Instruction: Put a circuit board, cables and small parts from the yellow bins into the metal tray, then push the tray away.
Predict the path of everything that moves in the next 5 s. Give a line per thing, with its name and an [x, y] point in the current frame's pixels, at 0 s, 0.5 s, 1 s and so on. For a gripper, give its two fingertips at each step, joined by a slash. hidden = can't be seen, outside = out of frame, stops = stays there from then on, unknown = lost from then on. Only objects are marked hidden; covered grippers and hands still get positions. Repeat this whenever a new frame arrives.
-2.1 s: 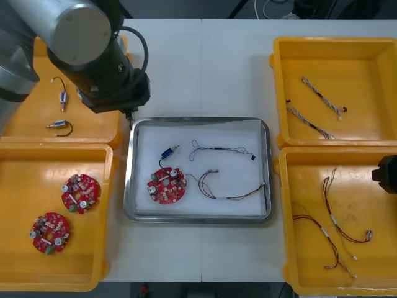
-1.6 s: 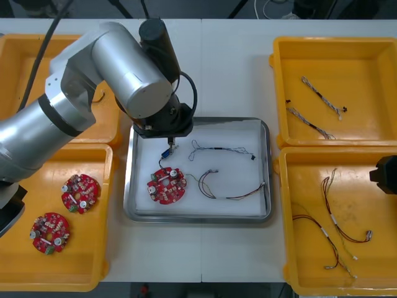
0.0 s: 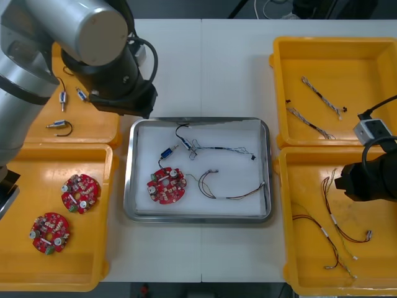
small blue solenoid with black wire: [185, 140] [185, 140] [185, 140] [185, 140] [185, 140] [185, 140] [186, 138] [187, 131] [187, 120] [188, 106] [188, 93]
metal tray: [198, 170] [198, 170] [198, 170] [198, 170] [198, 170] [198, 170] [198, 167] [198, 159] [198, 146] [199, 129] [200, 114]
round red circuit board: [167, 186] [167, 186] [167, 186] [167, 186] [167, 186] [167, 185] [167, 183] [167, 174] [168, 161] [168, 143] [169, 129]
small blue solenoid with black wire: [167, 155] [167, 155] [167, 155] [167, 155] [167, 155] [167, 154] [167, 152] [168, 144] [168, 132] [168, 116] [169, 103]
twisted black and white cable: [221, 150] [221, 150] [221, 150] [221, 150] [221, 150] [221, 149] [222, 148] [222, 140] [222, 128] [222, 113] [222, 100]
red, black and yellow cable: [223, 188] [223, 188] [223, 188] [223, 188] [223, 188] [223, 188] [223, 186] [223, 178] [223, 164] [224, 147] [224, 132]
robot's left gripper: [148, 117]/[126, 115] [83, 110]/[61, 111] [33, 125]/[10, 125] [21, 143]/outside [13, 151]/outside [13, 159]/outside stops
robot's right gripper: [336, 184]/[358, 181] [290, 172]/[309, 162] [244, 197]/[258, 179] [212, 210]/[218, 188] [200, 223]/[202, 201] [196, 229]/[197, 208] [196, 221]/[197, 214] [195, 216]/[195, 209] [197, 195]/[197, 189] [197, 175]/[197, 169] [198, 158]/[198, 153]

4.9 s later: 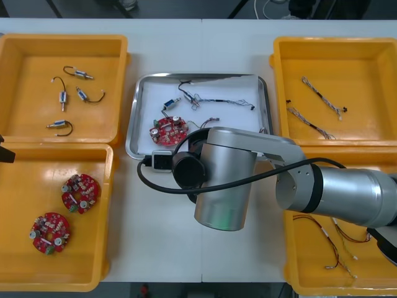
small blue solenoid with black wire: [188, 96] [188, 78] [188, 62] [187, 53] [185, 51] stops
metal tray: [200, 117] [199, 99] [199, 83] [199, 73] [196, 70] stops
round red circuit board: [169, 131] [169, 112] [169, 95] [170, 86] [168, 84] stops
small blue solenoid with black wire: [169, 106] [170, 88] [171, 73] [170, 64] [168, 61] stops
twisted black and white cable: [222, 102] [221, 86] [221, 71] [220, 61] [218, 58] stops
red, black and yellow cable: [224, 135] [223, 116] [221, 99] [221, 88] [218, 87] stops
robot's right gripper: [198, 160]/[198, 155] [197, 139]/[198, 135] [194, 121]/[194, 116] [197, 110]/[197, 106] [193, 109]/[193, 105] [194, 113]/[194, 100] [190, 119]/[193, 99] [218, 147]/[228, 127] [239, 132]/[259, 120] [286, 121]/[309, 118] [328, 136]/[351, 137]

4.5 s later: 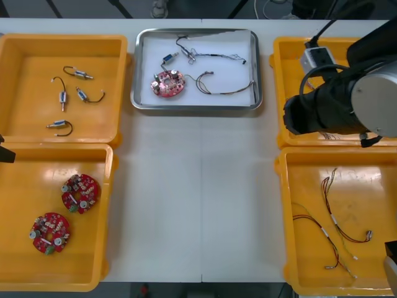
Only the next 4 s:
robot's right gripper: [286, 121]/[309, 118] [328, 136]/[351, 137] [358, 163]/[382, 167] [366, 174]/[391, 177] [368, 176]/[393, 179] [361, 180]/[386, 182] stops

